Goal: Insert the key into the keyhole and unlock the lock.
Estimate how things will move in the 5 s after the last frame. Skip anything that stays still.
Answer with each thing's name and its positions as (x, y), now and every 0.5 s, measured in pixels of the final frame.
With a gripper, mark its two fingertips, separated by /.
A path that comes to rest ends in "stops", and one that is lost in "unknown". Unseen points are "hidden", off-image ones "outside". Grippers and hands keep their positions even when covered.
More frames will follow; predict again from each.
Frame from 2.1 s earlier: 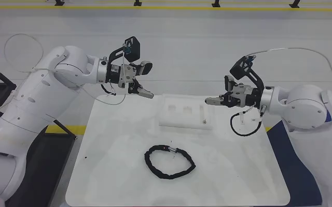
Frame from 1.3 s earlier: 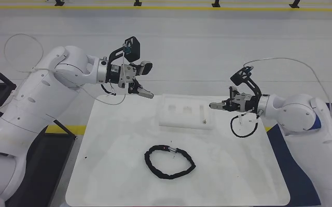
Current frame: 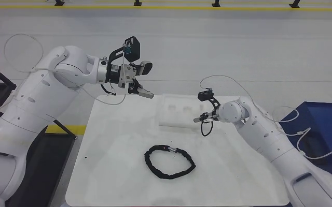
small silver key: (204, 122) (204, 122) (204, 122) (204, 120) (201, 114) (196, 112) (197, 111) (200, 110) stops
robot's left gripper: (152, 67)/(153, 98) (152, 67)/(153, 98) (152, 67)/(153, 98) (152, 67)/(153, 98) (152, 67)/(153, 98) (152, 67)/(153, 98) (152, 67)/(153, 98) (152, 67)/(153, 98) (152, 78)/(155, 107) (158, 101)/(158, 130) (162, 112)/(161, 140)
robot's right gripper: (193, 121)/(215, 115) (197, 122)/(209, 120) (200, 123)/(207, 122) (204, 120)/(205, 120) (203, 114)/(203, 114) (195, 111)/(196, 111) (201, 108)/(201, 108) (204, 107)/(204, 107) stops

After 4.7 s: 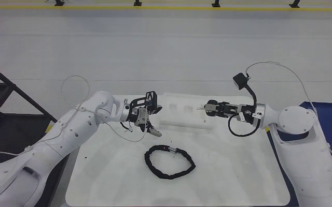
small silver key: (202, 109) (202, 109) (202, 109) (202, 109) (202, 109) (202, 109) (202, 109) (202, 109) (198, 120) (194, 129) (193, 129)
black chain lock: (170, 162) (170, 162) (170, 162) (170, 162) (170, 162) (170, 162) (170, 162) (171, 156) (173, 145) (175, 138) (175, 137)
robot's left gripper: (161, 108)/(161, 137) (162, 113)/(161, 141) (163, 114)/(162, 142) (169, 129)/(164, 158) (173, 136)/(165, 163) (176, 139)/(167, 164) (174, 150)/(173, 151) (177, 138)/(177, 139) (178, 126)/(178, 127) stops
robot's right gripper: (204, 107)/(204, 107) (204, 107)/(204, 107) (204, 107)/(204, 107) (204, 107)/(204, 107) (204, 107)/(204, 107) (204, 107)/(204, 107) (204, 107)/(204, 107) (204, 107)/(204, 107) (198, 117)/(198, 117) (193, 127)/(193, 127) (193, 126)/(193, 126)

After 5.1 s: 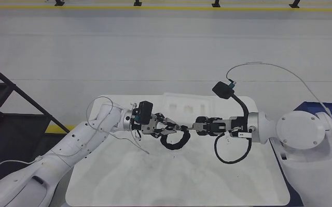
small silver key: (192, 128) (189, 128) (187, 127) (188, 127) (188, 128) (188, 129) (188, 129) (188, 130) (188, 132) (187, 132) (186, 128)
black chain lock: (175, 137) (179, 137) (182, 138) (180, 137) (180, 138) (181, 139) (181, 140) stops
robot's left gripper: (178, 128)/(178, 129) (184, 129)/(184, 130) (187, 128)/(187, 129) (186, 128)/(186, 129) (185, 129)/(185, 130) (186, 130)/(186, 131) (186, 130)/(186, 131) (187, 131)/(186, 133) (188, 133)/(188, 134) (188, 133)/(188, 134) (185, 129)/(185, 130)
robot's right gripper: (193, 126)/(193, 126) (191, 126)/(192, 126) (189, 124)/(189, 124) (191, 125)/(192, 125) (190, 127)/(190, 127) (189, 127)/(190, 127) (190, 127)/(191, 127) (189, 128)/(190, 128) (189, 128)/(190, 128) (184, 128)/(193, 127) (175, 140)/(204, 123)

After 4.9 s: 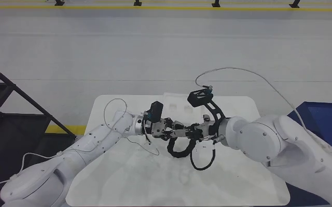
robot's right gripper: (174, 133)/(203, 122) (176, 158)/(200, 131) (178, 153)/(197, 123) (186, 150)/(197, 113) (183, 155)/(194, 117) (184, 150)/(196, 114) (188, 146)/(194, 111) (193, 130)/(195, 119) (191, 131)/(191, 129) stops

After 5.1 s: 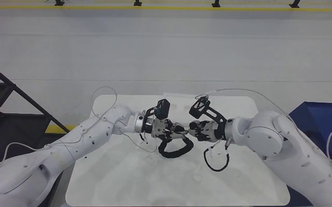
small silver key: (188, 131) (186, 130) (187, 120) (189, 118) (186, 122) (180, 129) (176, 141) (177, 158) stops
black chain lock: (176, 143) (175, 143) (171, 136) (176, 136) (175, 139) (171, 144) (168, 149) (167, 154) stops
robot's left gripper: (185, 134)/(185, 135) (183, 133)/(183, 134) (179, 123)/(179, 124) (183, 121)/(183, 122) (184, 119)/(184, 120) (168, 123)/(168, 124) (168, 141)/(168, 142) (173, 123)/(170, 150) (165, 82)/(166, 113) (162, 68)/(165, 98) (162, 68)/(165, 98)
robot's right gripper: (189, 131)/(189, 130) (185, 130)/(191, 126) (192, 133)/(210, 110) (183, 146)/(196, 116) (181, 133)/(187, 122) (190, 133)/(197, 121) (197, 131)/(211, 109) (198, 130)/(212, 102) (203, 111)/(213, 83) (209, 97)/(218, 69) (209, 97)/(218, 69)

